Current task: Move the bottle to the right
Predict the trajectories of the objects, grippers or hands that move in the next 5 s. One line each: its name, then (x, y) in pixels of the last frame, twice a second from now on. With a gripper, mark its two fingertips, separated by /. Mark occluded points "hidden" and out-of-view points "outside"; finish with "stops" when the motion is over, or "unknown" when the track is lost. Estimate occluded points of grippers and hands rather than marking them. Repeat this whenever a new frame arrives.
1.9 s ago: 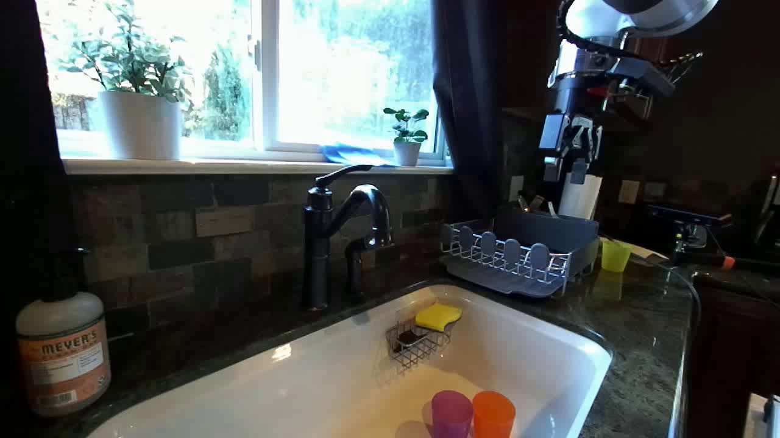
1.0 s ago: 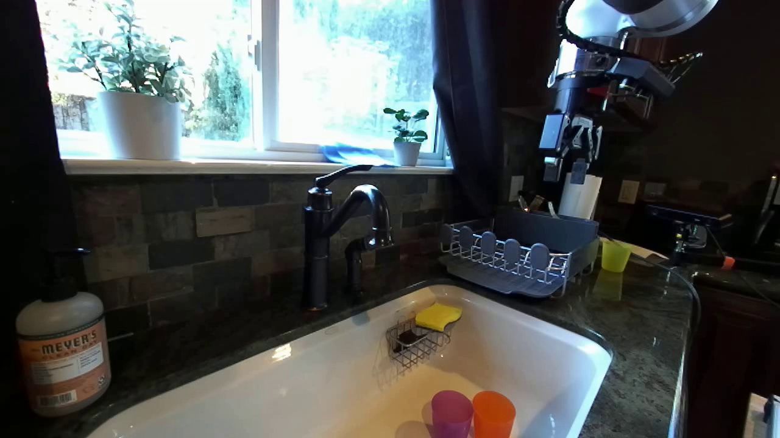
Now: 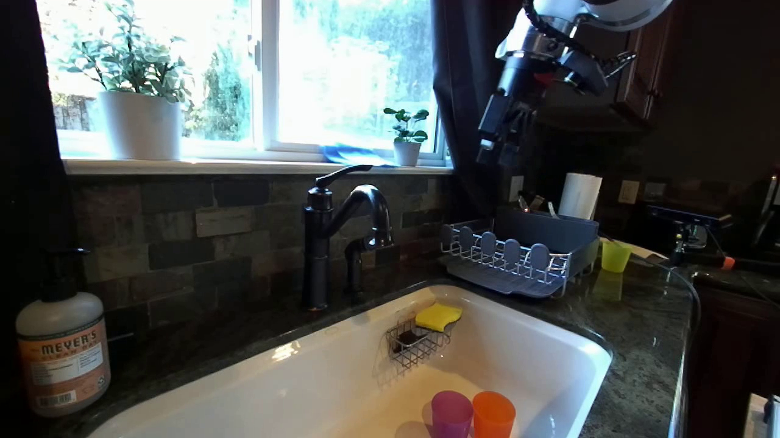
gripper: (503, 165)/(484, 166) (384, 141)/(365, 144) (321, 135)/(298, 137) (291, 141)/(265, 146) (138, 165)/(84, 183) (41, 153)/outside (40, 152)/outside outside outside outside (37, 246)/outside

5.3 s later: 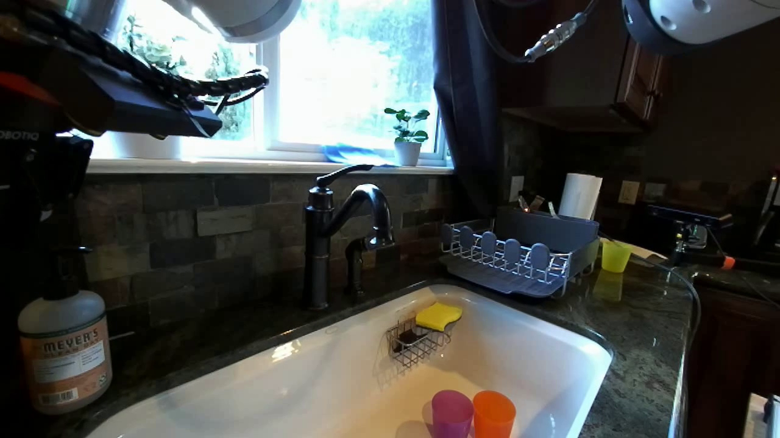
dish soap bottle with green label: hidden hidden hidden hidden hidden hidden (88, 290) (217, 278) (346, 265) (424, 243) (485, 218)
gripper: (9, 246)/outside outside outside outside outside outside (143, 94)/(61, 74) (317, 108)/(280, 96) (352, 129)/(322, 122) (511, 122)/(494, 116) (573, 125)/(560, 121)

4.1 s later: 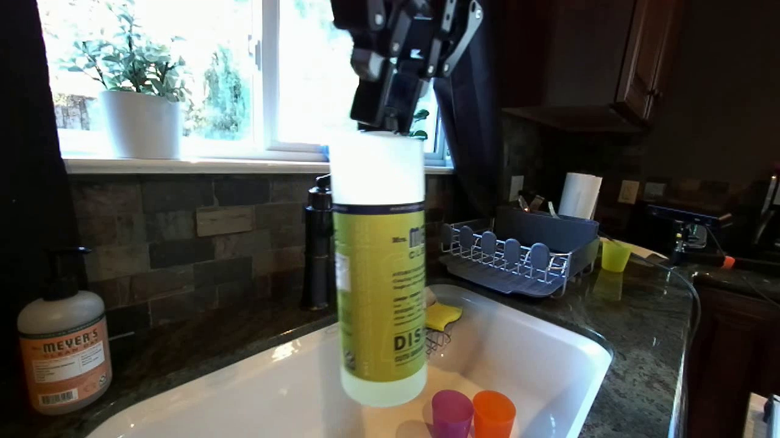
dish soap bottle with green label: (380, 262) (440, 237) (501, 212) (554, 189) (512, 198) (466, 204) (448, 201) (432, 214) (415, 226) (402, 237) (401, 243)
gripper: (391, 130)/(366, 124) (539, 121)/(524, 115) (576, 126)/(563, 123) (572, 130)/(559, 128) (544, 147)/(532, 145) (476, 163)/(466, 163) (462, 160)/(452, 160) (443, 177)/(433, 177) (421, 192)/(411, 192) (413, 201)/(403, 201) (411, 208)/(401, 208)

